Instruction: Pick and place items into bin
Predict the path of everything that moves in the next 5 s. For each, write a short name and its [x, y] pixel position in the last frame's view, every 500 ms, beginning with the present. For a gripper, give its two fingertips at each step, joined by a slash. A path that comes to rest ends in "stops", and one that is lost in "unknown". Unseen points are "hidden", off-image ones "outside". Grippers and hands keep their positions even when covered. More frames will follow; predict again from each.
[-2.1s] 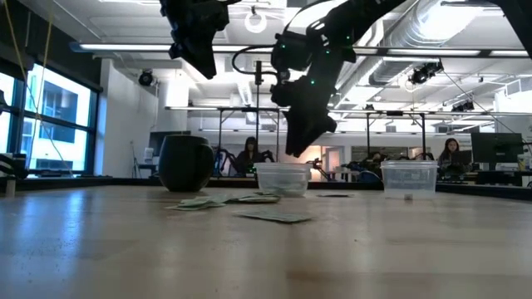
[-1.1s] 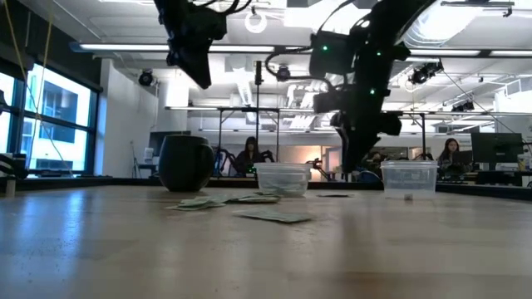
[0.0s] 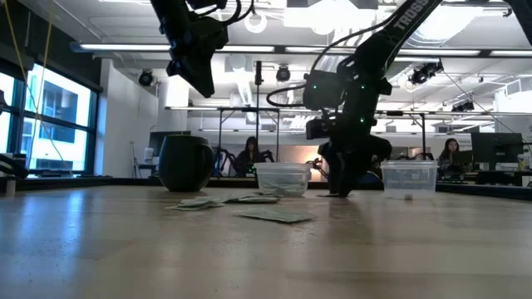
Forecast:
green tea packet: [334, 196] [338, 192] [316, 136] [303, 154] [290, 172] [283, 183] stops
robot's left gripper: [208, 97]/[213, 93] [210, 96]/[214, 93] [212, 95]/[217, 91] [207, 94]/[211, 91] [193, 122]/[197, 119] [206, 132]/[209, 127] [208, 131]/[212, 127] [207, 132]/[212, 127] [216, 131]/[220, 126] [250, 155]/[254, 152] [268, 176]/[274, 174]
robot's right gripper: [344, 208]/[336, 205] [345, 206]/[345, 206] [314, 143]/[314, 143] [281, 154]/[281, 154] [284, 155]/[283, 155] [299, 149]/[295, 151] [282, 157]/[282, 157] [284, 177]/[284, 177] [296, 164]/[296, 164] [343, 151]/[342, 151] [344, 142]/[344, 142]

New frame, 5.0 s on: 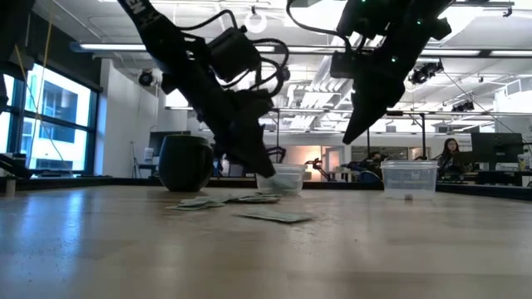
green tea packet: [264, 194] [263, 195] [249, 198] [249, 199] [248, 199] [247, 199] [253, 184] [272, 145] [287, 155] [285, 178] [283, 182]
green tea packet: [254, 201] [254, 201] [254, 201] [254, 201] [254, 201] [254, 201] [259, 201] [268, 200] stops
robot's left gripper: [268, 176]/[274, 174] [263, 198]/[269, 196] [253, 159]/[258, 150] [230, 159]/[224, 157] [164, 151]/[155, 148] [127, 133]/[120, 130] [126, 135]/[118, 132] [129, 134]/[123, 132] [153, 115]/[149, 111] [202, 142]/[199, 138] [211, 187]/[205, 188]
robot's right gripper: [344, 142]/[344, 142] [346, 144]/[346, 144] [343, 142]/[343, 142] [328, 126]/[320, 128] [259, 153]/[259, 154] [263, 195]/[263, 188] [264, 202]/[265, 198] [282, 143]/[282, 143] [297, 159]/[298, 159] [307, 144]/[311, 142] [344, 151]/[340, 142]

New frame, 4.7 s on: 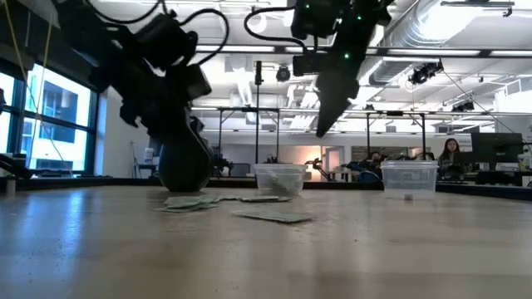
green tea packet: [219, 198] [219, 198] [219, 198] [219, 197] [220, 196] [237, 189] [264, 180] [276, 178] stops
green tea packet: [268, 200] [268, 200] [268, 200] [268, 200] [268, 200] [268, 200] [268, 200] [268, 200] [268, 200] [270, 200] [280, 199]
robot's left gripper: [212, 163]/[207, 161] [221, 171]/[216, 174] [243, 132]/[247, 134] [221, 181]/[209, 182] [217, 198]/[209, 200] [219, 165]/[218, 166] [274, 145]/[274, 147] [251, 142]/[244, 138] [193, 158]/[184, 155] [147, 134]/[138, 131] [129, 133]/[120, 131]
robot's right gripper: [318, 135]/[319, 131] [358, 150]/[351, 140] [369, 132]/[366, 123] [378, 142]/[373, 134] [374, 140]/[371, 133] [375, 140]/[374, 134] [381, 143]/[380, 135] [377, 140]/[372, 135] [323, 133]/[308, 138] [278, 182]/[272, 180] [264, 206]/[264, 200]

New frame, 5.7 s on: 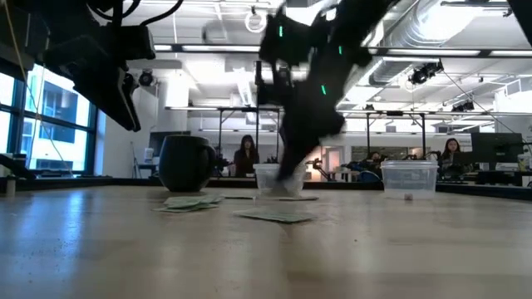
green tea packet: [277, 187] [286, 139] [278, 169] [279, 175] stops
green tea packet: [239, 198] [239, 198] [239, 198] [239, 198] [239, 198] [239, 196] [270, 145] [275, 152] [277, 172] stops
robot's left gripper: [140, 129]/[133, 128] [158, 118]/[154, 117] [182, 124]/[181, 122] [225, 163]/[220, 164] [242, 185]/[234, 188] [239, 202]/[234, 205] [274, 148]/[274, 149] [285, 149]/[285, 149] [284, 160]/[285, 162] [273, 137]/[270, 136] [215, 122]/[213, 119]
robot's right gripper: [280, 182]/[280, 182] [289, 137]/[289, 137] [275, 152]/[277, 152] [293, 123]/[294, 123] [324, 126]/[319, 125] [348, 111]/[347, 109] [367, 114]/[370, 112] [365, 114]/[369, 110] [365, 113]/[369, 110] [361, 134]/[349, 135] [313, 192]/[300, 186]

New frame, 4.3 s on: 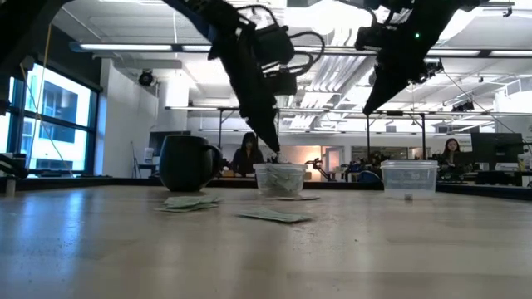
green tea packet: [295, 199] [295, 199] [295, 199] [295, 197] [294, 191] [286, 169] [280, 165] stops
green tea packet: [192, 200] [192, 200] [192, 200] [192, 200] [192, 200] [192, 200] [192, 200] [192, 200] [198, 197] [207, 192] [237, 168]
green tea packet: [190, 203] [190, 203] [190, 203] [190, 203] [190, 203] [190, 203] [190, 203] [190, 203] [193, 203] [196, 201] [208, 200]
robot's left gripper: [278, 149]/[278, 151] [242, 124]/[240, 121] [186, 115]/[185, 112] [178, 112]/[177, 110] [181, 111]/[181, 109] [196, 104]/[196, 103] [184, 127]/[181, 123] [184, 158]/[168, 153] [178, 202]/[167, 203] [198, 208]/[193, 212] [226, 150]/[224, 152]
robot's right gripper: [364, 113]/[366, 112] [327, 168]/[314, 165] [304, 206]/[292, 203] [305, 217]/[302, 213] [307, 204]/[307, 203] [286, 127]/[286, 127] [280, 145]/[282, 145] [326, 144]/[318, 142] [327, 150]/[321, 146] [328, 152]/[326, 147] [330, 142]/[328, 138]

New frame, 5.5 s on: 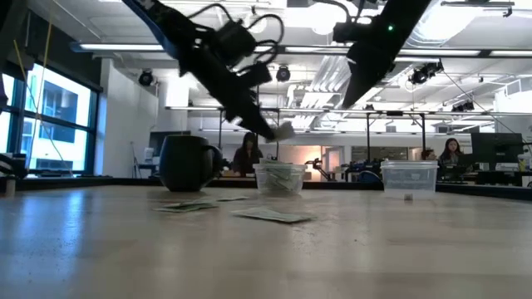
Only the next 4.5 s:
green tea packet: [281, 132] [280, 152] [280, 166] [280, 168] stops
green tea packet: [224, 199] [224, 199] [224, 199] [224, 199] [224, 199] [223, 196] [254, 158] [276, 146] [278, 163] [278, 167]
robot's left gripper: [275, 135]/[275, 136] [268, 167]/[268, 169] [276, 129]/[277, 131] [225, 161]/[222, 159] [224, 174]/[237, 172] [221, 201]/[233, 204] [253, 170]/[254, 170] [287, 133]/[288, 133] [282, 169]/[283, 169] [284, 166]/[286, 167]
robot's right gripper: [344, 106]/[349, 103] [357, 94]/[364, 92] [349, 91]/[356, 89] [340, 105]/[340, 103] [354, 121]/[350, 114] [391, 154]/[383, 144] [377, 148]/[375, 138] [367, 102]/[379, 104] [373, 95]/[386, 97] [375, 96]/[387, 98]

